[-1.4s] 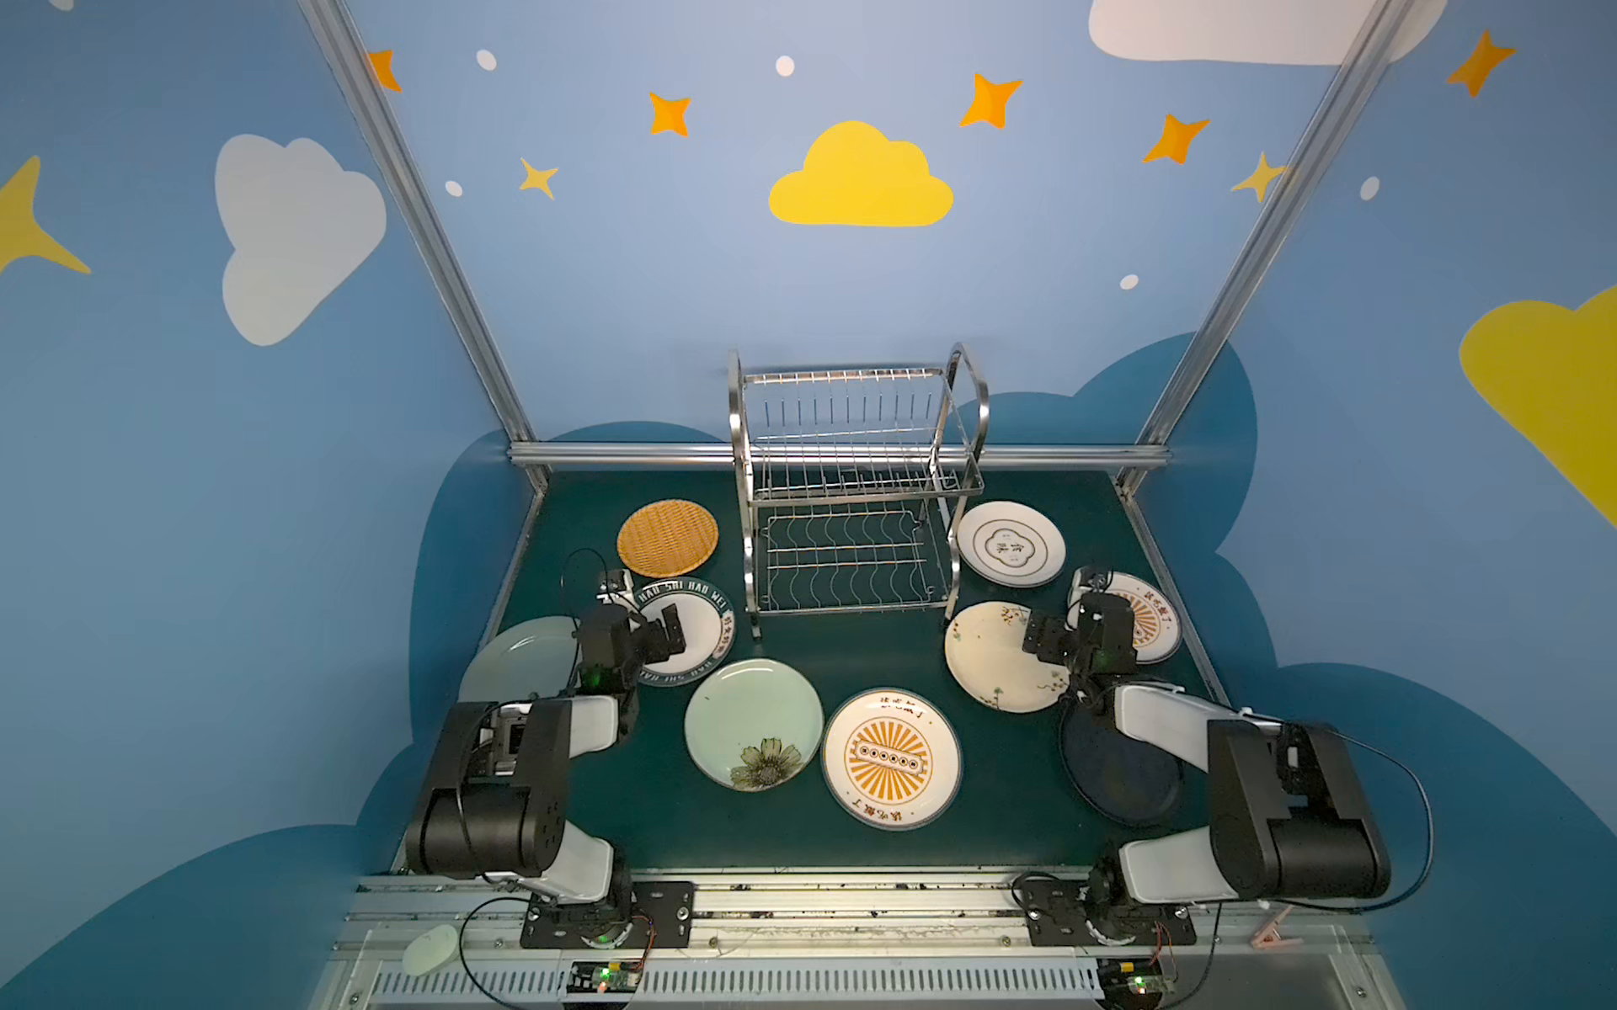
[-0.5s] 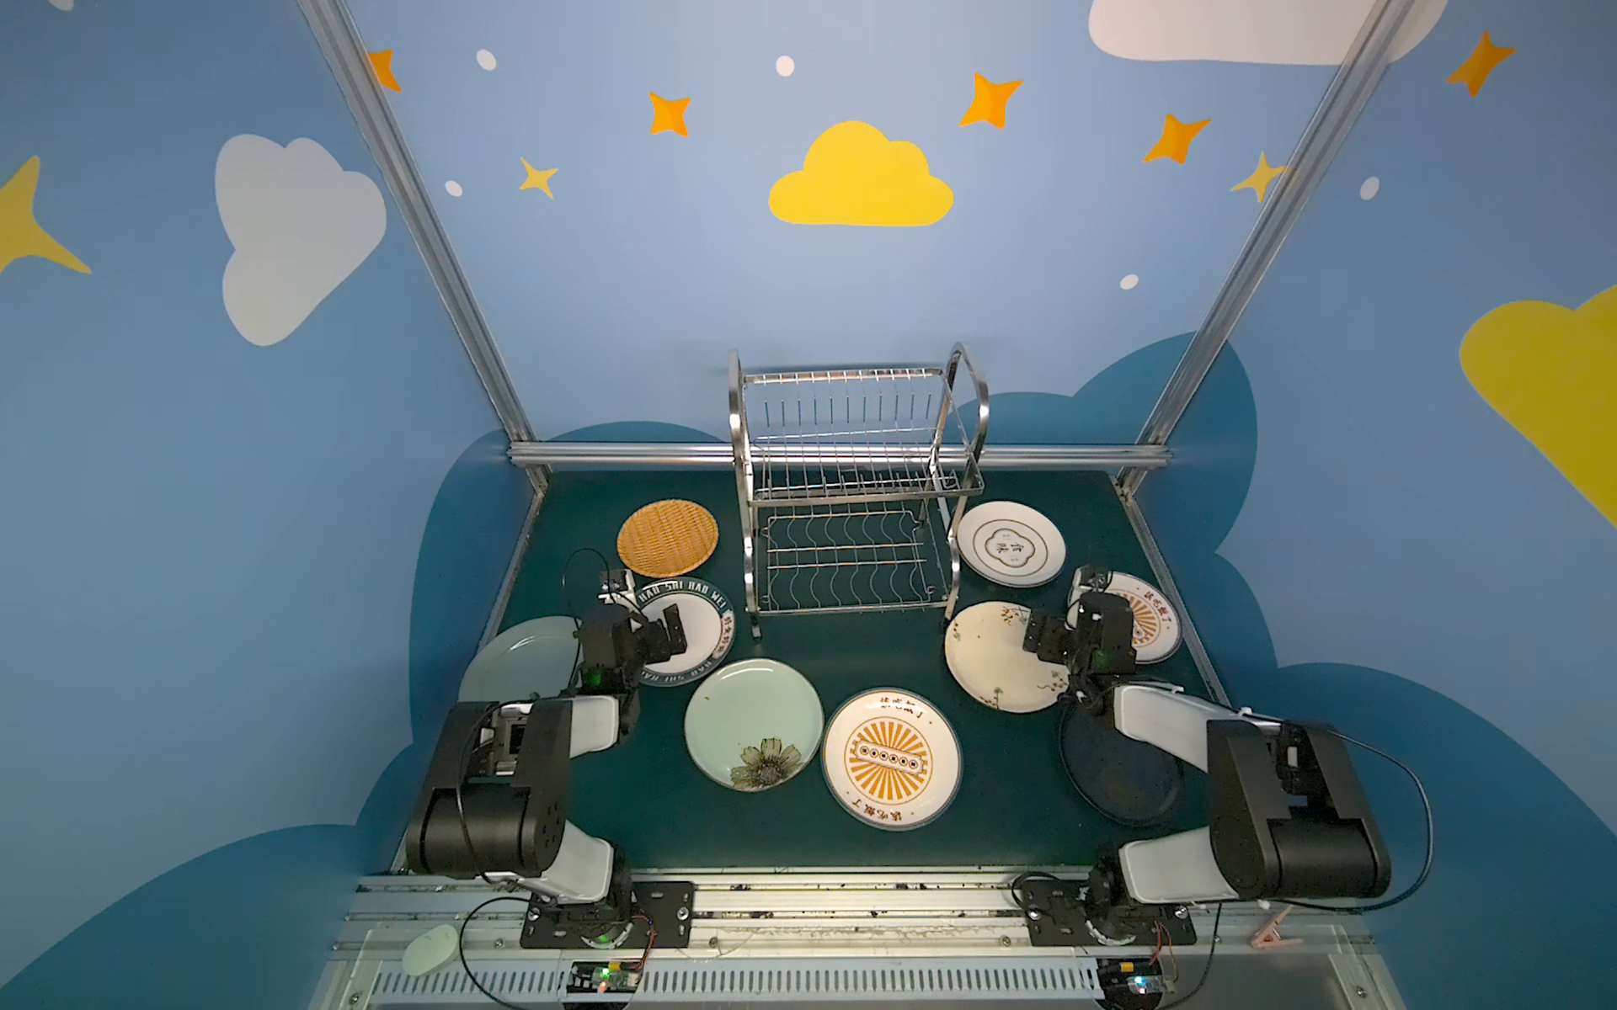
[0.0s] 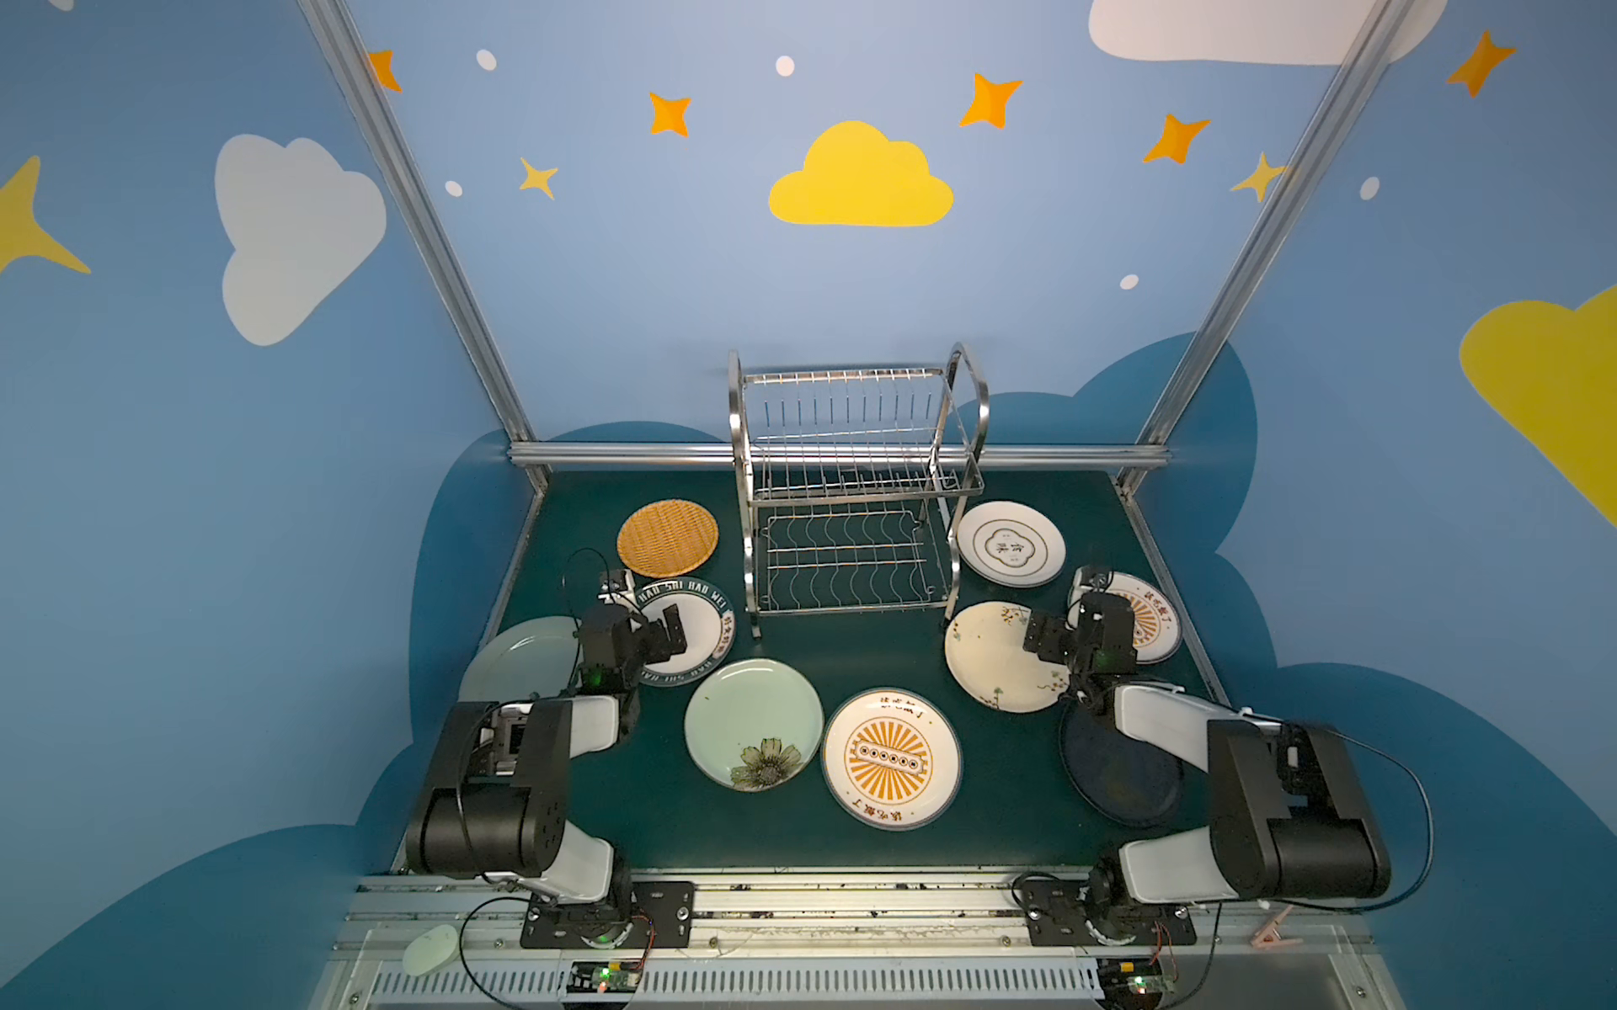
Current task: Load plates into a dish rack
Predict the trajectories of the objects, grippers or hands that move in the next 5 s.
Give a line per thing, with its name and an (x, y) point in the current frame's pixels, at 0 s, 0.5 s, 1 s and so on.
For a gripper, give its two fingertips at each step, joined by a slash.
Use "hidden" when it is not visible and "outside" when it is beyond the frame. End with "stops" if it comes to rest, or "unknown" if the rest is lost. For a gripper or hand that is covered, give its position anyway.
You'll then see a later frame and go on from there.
orange woven plate: (667, 538) (667, 538) (667, 538) (667, 538) (667, 538) (667, 538) (667, 538) (667, 538) (675, 533) (653, 531) (620, 540)
robot's left gripper: (614, 613)/(673, 609) (601, 602)/(663, 592) (581, 616)/(632, 575) (583, 633)/(621, 584) (586, 578)/(616, 530) (602, 581)/(626, 539) (614, 575)/(635, 537) (633, 564)/(644, 537) (644, 557)/(646, 549) (642, 558)/(642, 556) (603, 573)/(602, 571)
robot's right gripper: (1039, 615)/(1095, 625) (1082, 586)/(1141, 612) (1076, 596)/(1120, 632) (977, 621)/(1013, 628) (899, 692)/(931, 667) (888, 698)/(919, 667) (887, 699)/(918, 667) (887, 700)/(918, 668) (886, 701)/(918, 669) (888, 698)/(922, 668) (896, 692)/(933, 661)

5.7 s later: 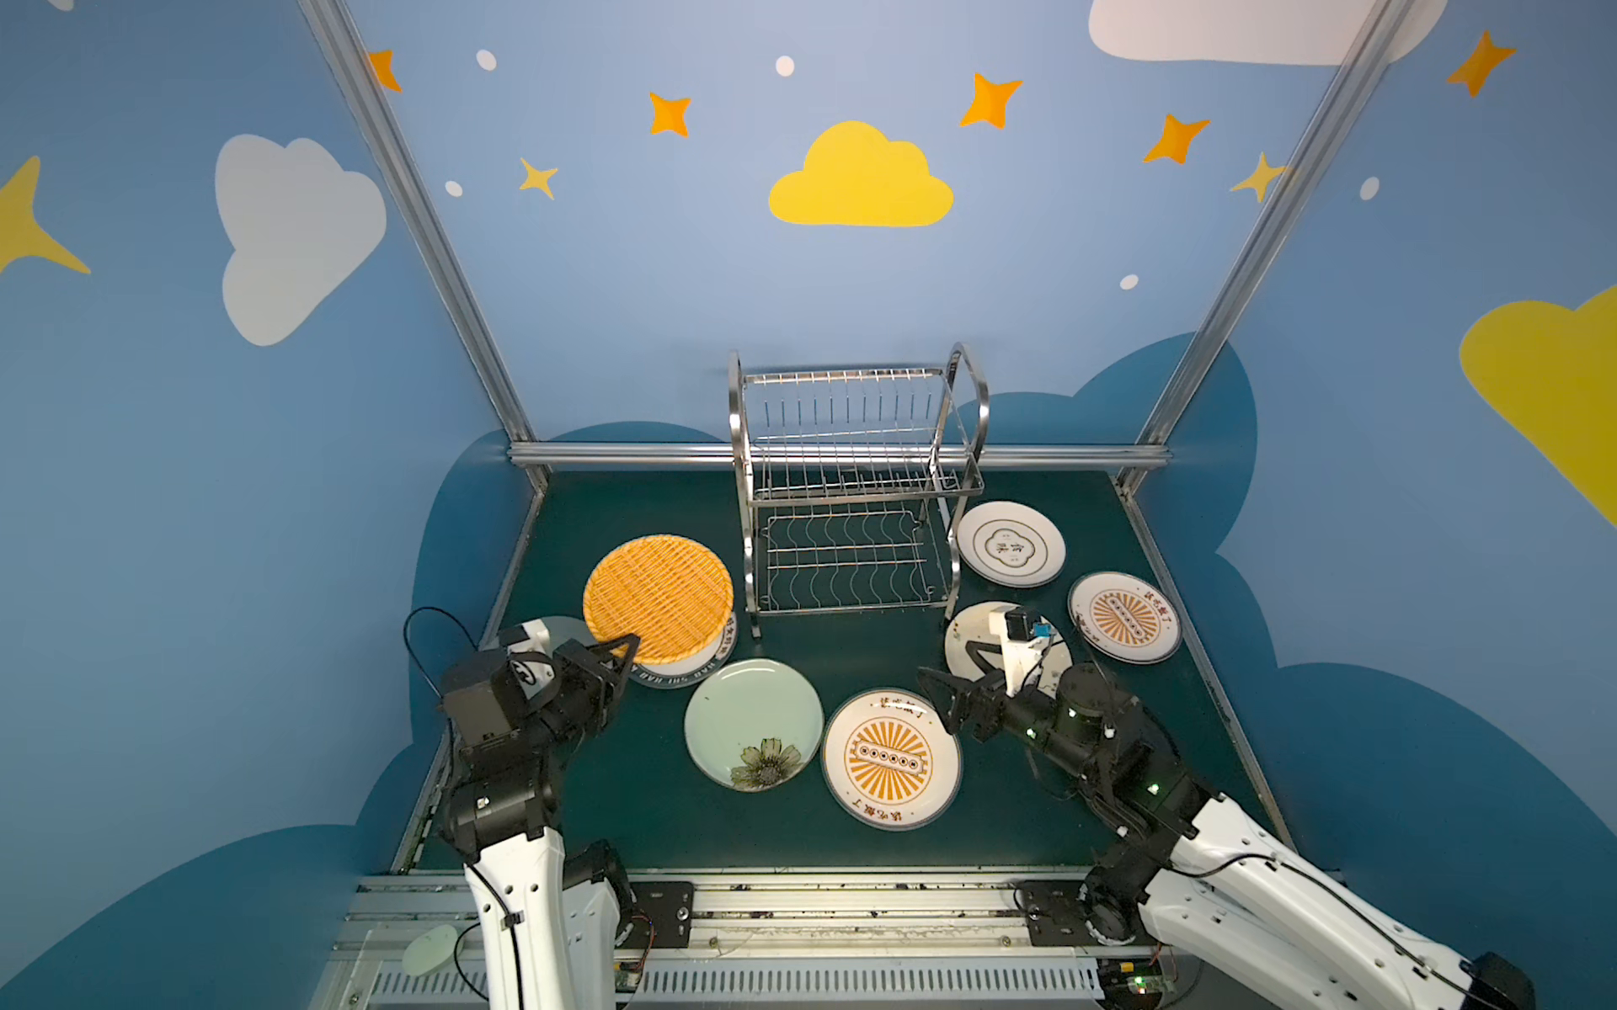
orange woven plate: (657, 598) (783, 649) (834, 626) (842, 611) (842, 604) (841, 603) (843, 603) (881, 612) (914, 588) (925, 510) (934, 404)
robot's left gripper: (638, 640)/(638, 638) (745, 677)/(746, 676) (796, 655)/(797, 653) (809, 642)/(810, 641) (809, 636)/(810, 635) (809, 636)/(810, 635) (808, 637)/(809, 636) (782, 654)/(805, 620) (671, 643)/(717, 629) (708, 620)/(765, 611) (733, 621)/(781, 627)
robot's right gripper: (921, 669)/(966, 646) (920, 640)/(962, 625) (902, 649)/(938, 653) (893, 640)/(913, 652) (894, 624)/(903, 634) (882, 627)/(889, 635) (881, 625)/(881, 626) (914, 642)/(914, 643) (966, 639)/(967, 639) (972, 553)/(973, 553) (976, 422)/(978, 422)

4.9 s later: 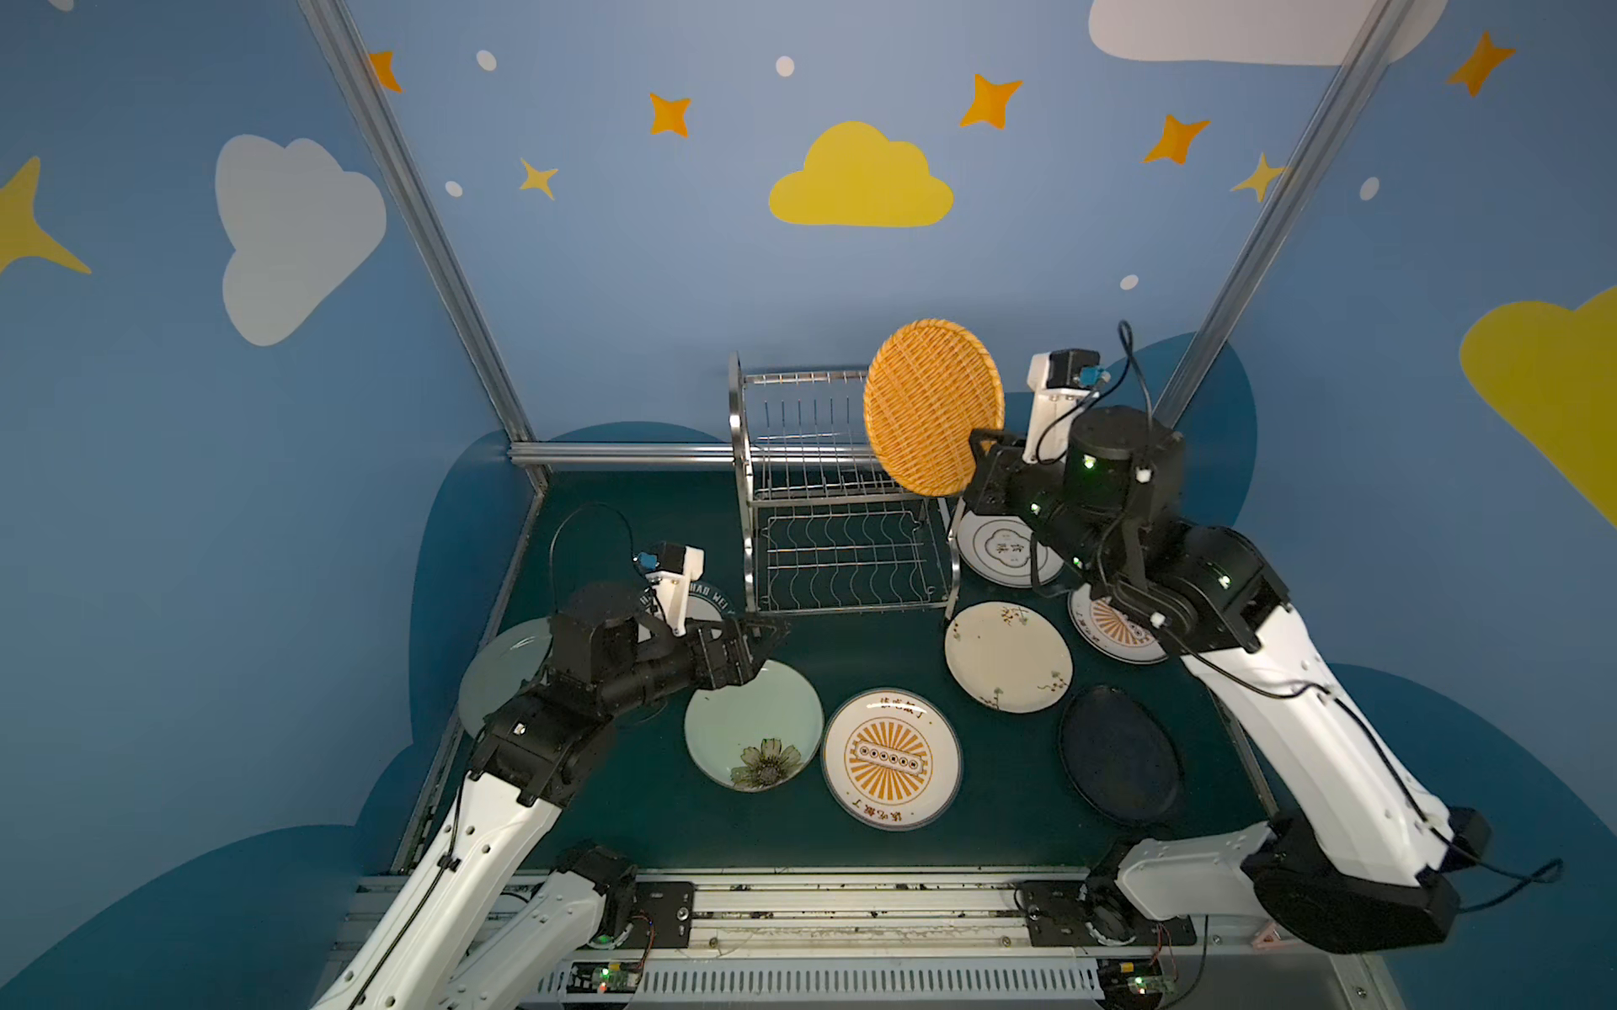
robot's left gripper: (736, 620)/(786, 626) (726, 611)/(769, 612) (724, 608)/(765, 607) (723, 608)/(764, 605) (722, 609)/(762, 606) (719, 608)/(759, 604) stops
robot's right gripper: (976, 432)/(977, 432) (980, 403)/(982, 403) (968, 408)/(970, 408) (964, 407)/(966, 407) (960, 412)/(962, 412) (962, 416)/(963, 416) (956, 420)/(966, 421) (949, 422)/(963, 422) (954, 420)/(961, 419) (940, 427)/(965, 423) (918, 432)/(971, 422)

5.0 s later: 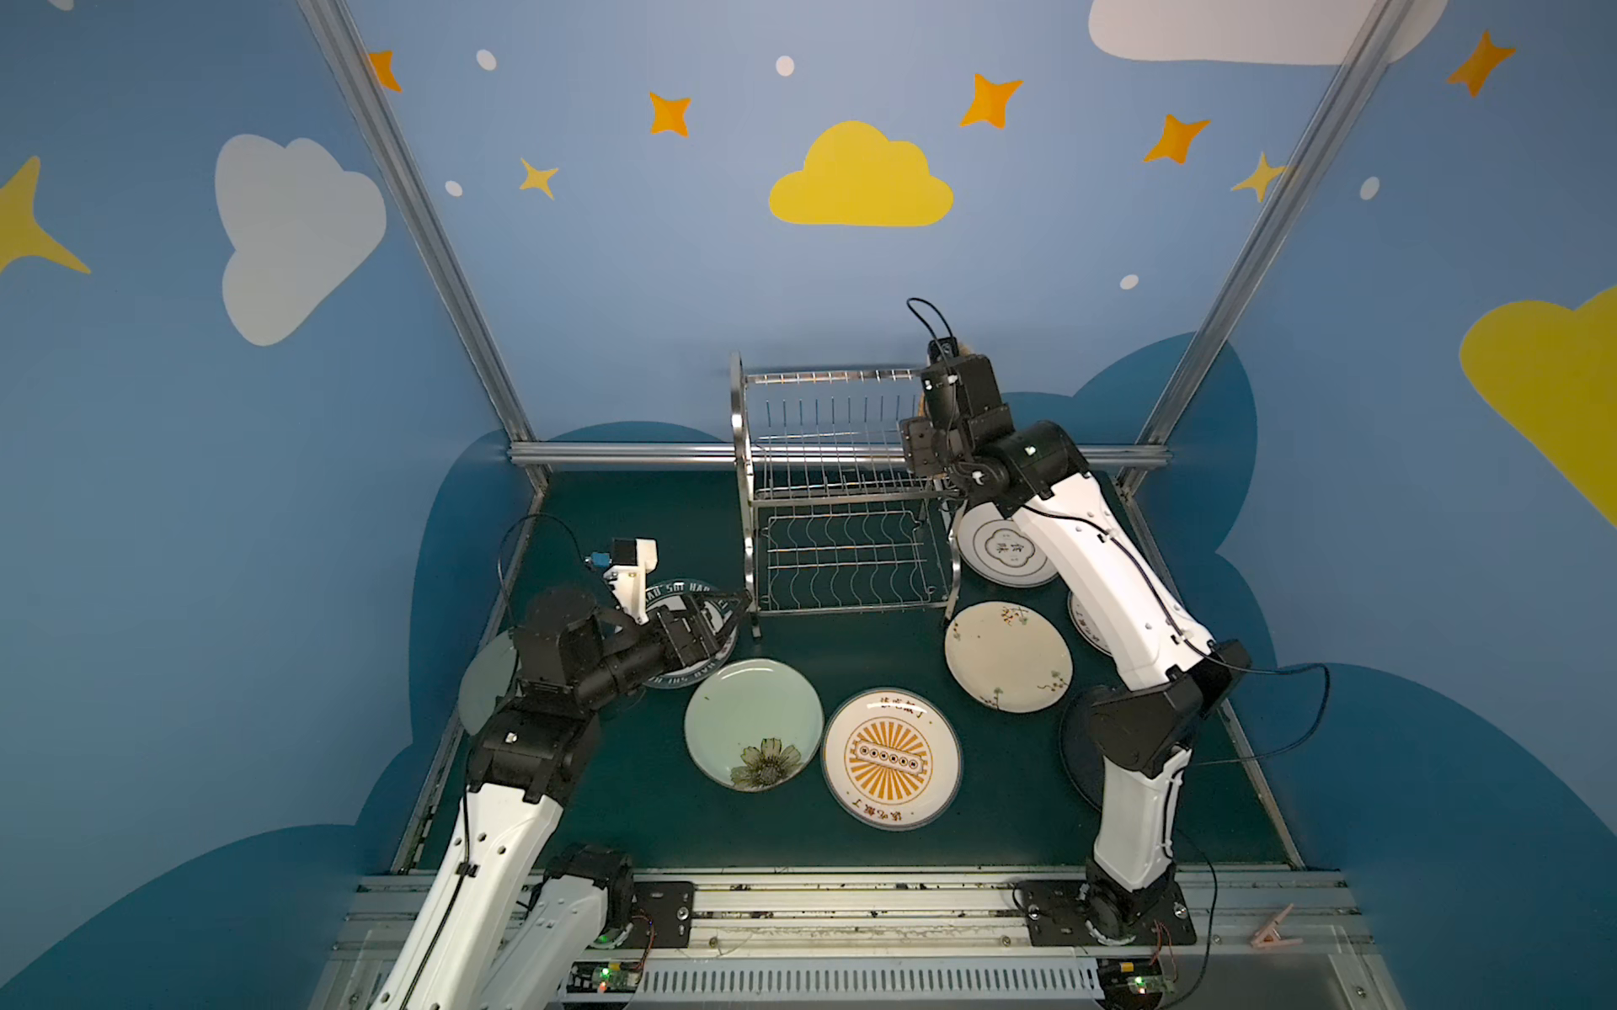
plain grey-green plate: (536, 684) (536, 684) (536, 684) (536, 684) (536, 684) (536, 684) (536, 684) (535, 683) (532, 672) (530, 650) (529, 644)
robot's left gripper: (710, 605)/(750, 598) (710, 605)/(749, 598) (709, 605)/(748, 597) (700, 605)/(742, 595) (650, 682)/(694, 642) (594, 744)/(605, 682) (566, 767)/(561, 714) (553, 752)/(548, 717) (545, 727)/(540, 702) (543, 699)/(540, 690) (543, 690)/(541, 686)
robot's right gripper: (919, 431)/(971, 422) (912, 431)/(971, 419) (921, 408)/(985, 395) (934, 405)/(1011, 390) (943, 526)/(1012, 507) (920, 598)/(978, 575) (852, 657)/(894, 622) (829, 689)/(867, 648) (831, 688)/(870, 650) (834, 691)/(874, 655) (839, 696)/(880, 660)

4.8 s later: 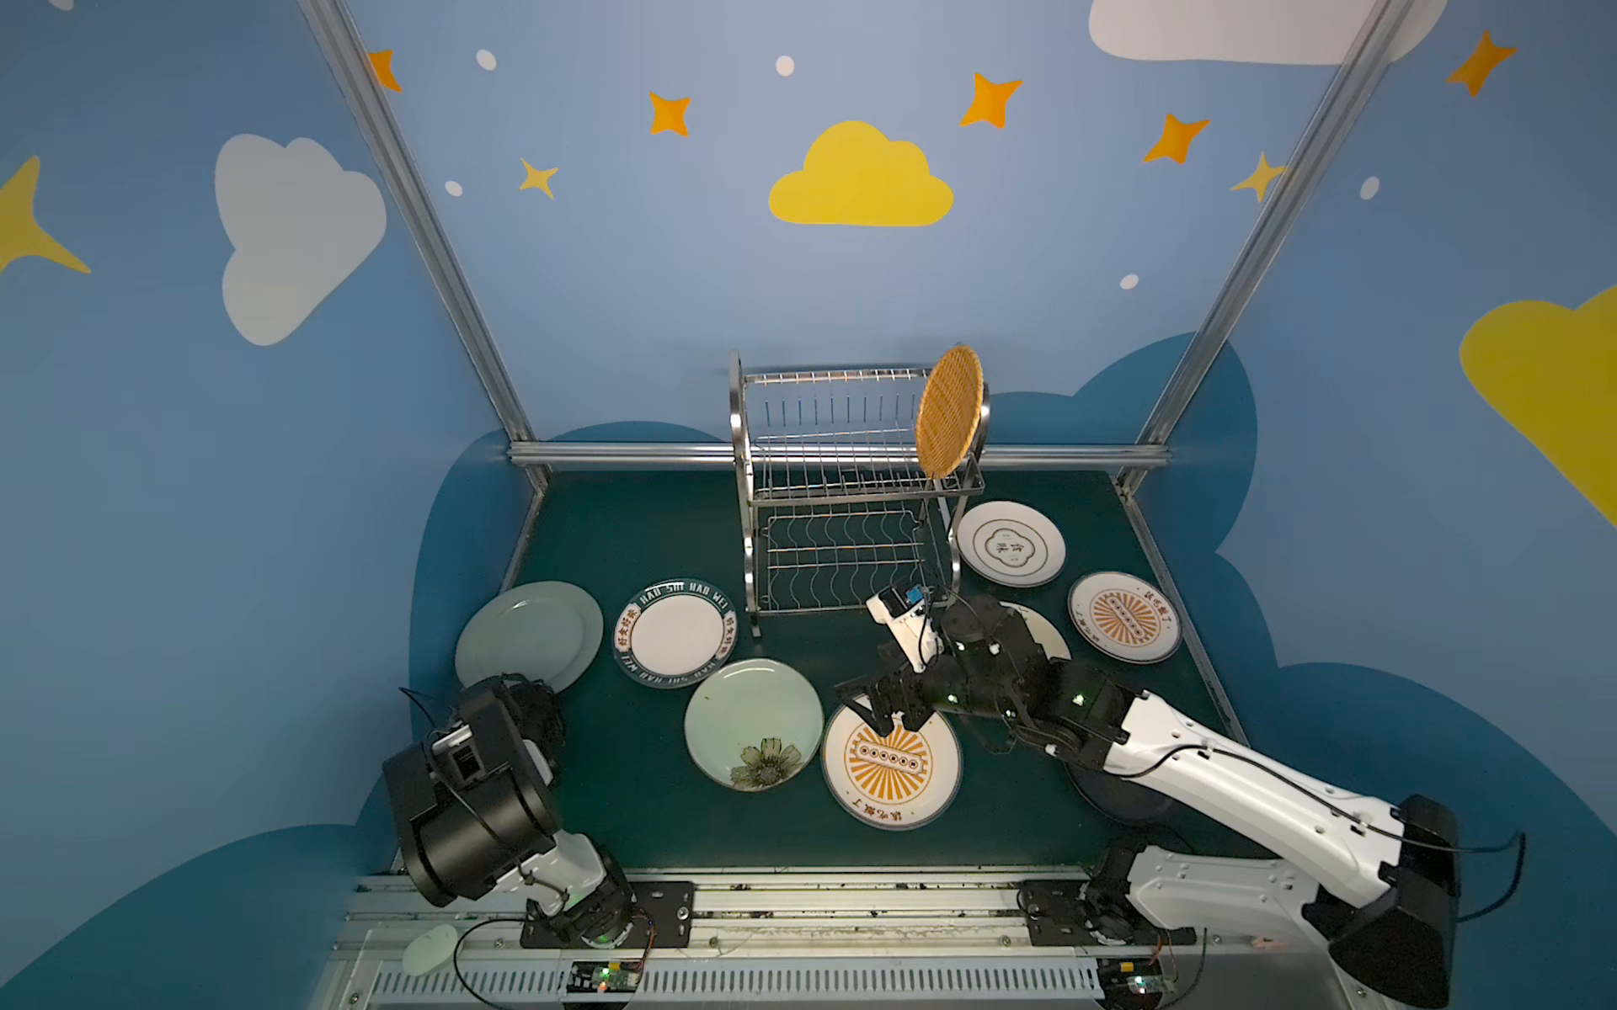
plain grey-green plate: (528, 641) (531, 648) (533, 655) (536, 662) (548, 633) (561, 604) (605, 593) (656, 585) (690, 582) stops
robot's left gripper: (542, 692)/(540, 687) (538, 685)/(537, 683) (540, 696)/(540, 695) (545, 695)/(545, 693) (537, 673)/(536, 672) (560, 651)/(560, 649) (593, 629)/(593, 628) (634, 629)/(633, 629) (668, 635)/(668, 634) stops
robot's right gripper: (837, 691)/(878, 655) (843, 695)/(884, 659) (847, 698)/(888, 663) (848, 702)/(889, 667) (845, 702)/(887, 668) (846, 670)/(891, 647) (848, 646)/(893, 636) (831, 625)/(871, 622) (766, 620)/(799, 624) (744, 605)/(763, 612) (740, 602)/(746, 605)

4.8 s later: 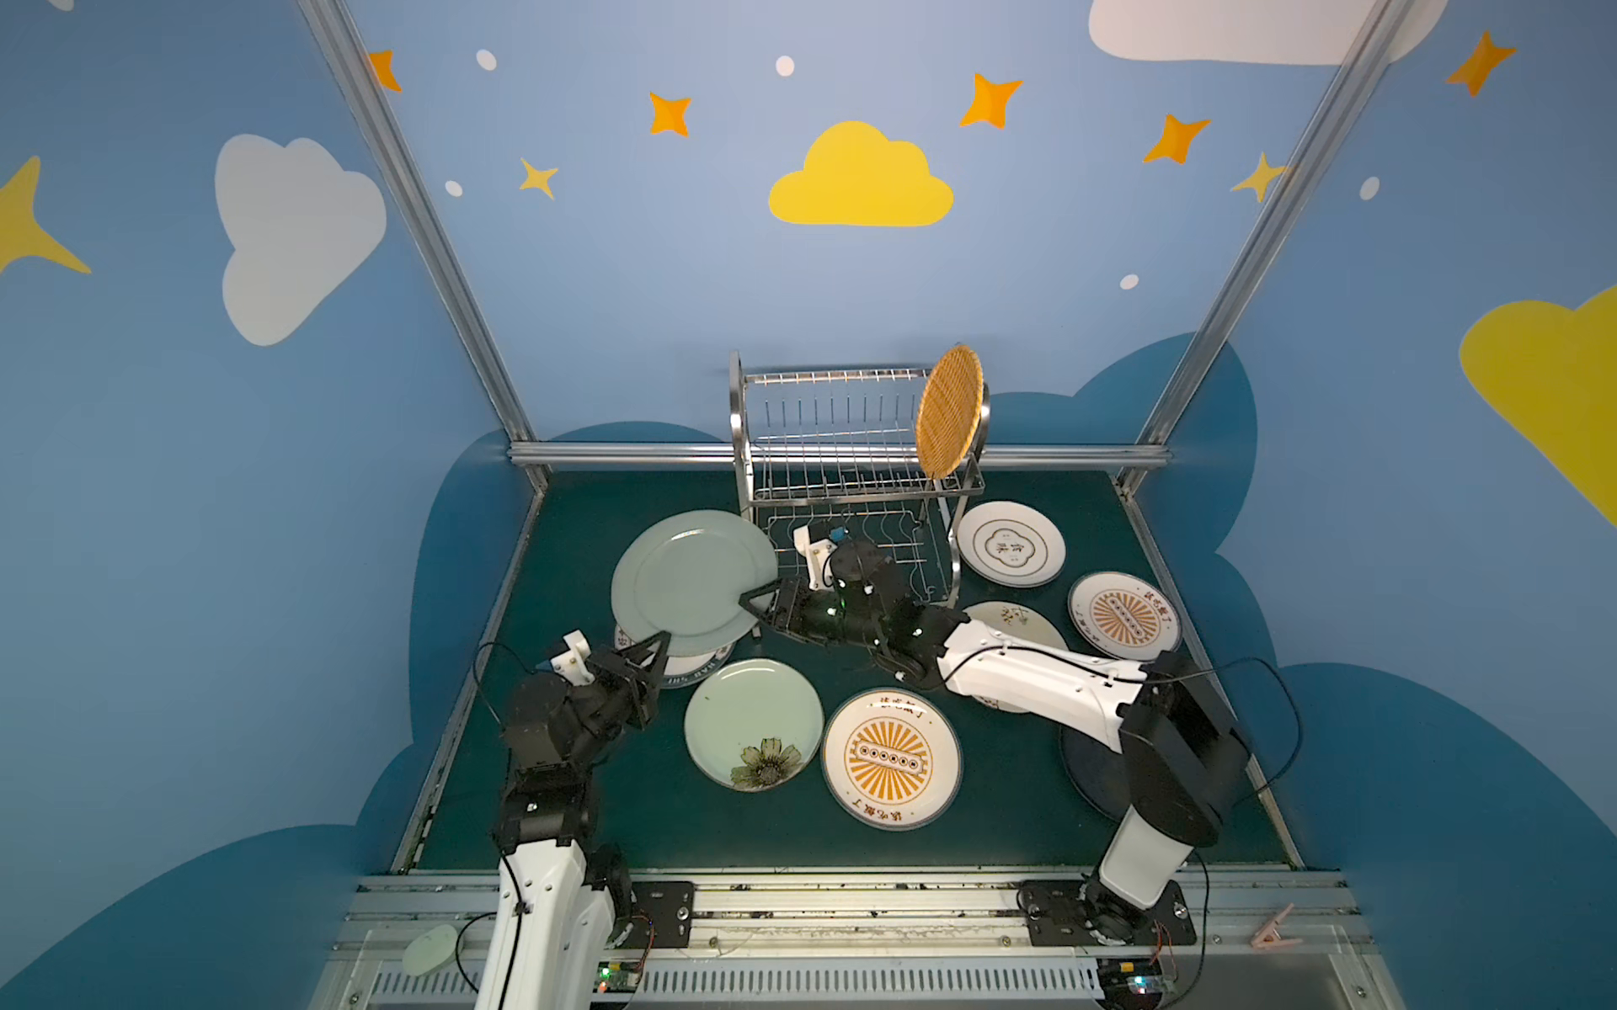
plain grey-green plate: (695, 583) (710, 598) (725, 613) (790, 634) (830, 651) (836, 620) (857, 512) (887, 407) (918, 364) (929, 366) (926, 379)
robot's left gripper: (669, 636)/(669, 635) (667, 636)/(667, 635) (666, 675)/(672, 628) (634, 677)/(663, 631) (641, 651)/(677, 615) (651, 633)/(685, 603) (692, 618)/(722, 609) (694, 625)/(725, 627) stops
robot's right gripper: (741, 599)/(752, 604) (740, 594)/(740, 594) (763, 624)/(763, 624) (841, 654)/(842, 654) (890, 664)/(891, 665) (907, 637)/(907, 637) (908, 522)/(909, 522) (940, 422)/(941, 422) (966, 373)/(967, 373) stops

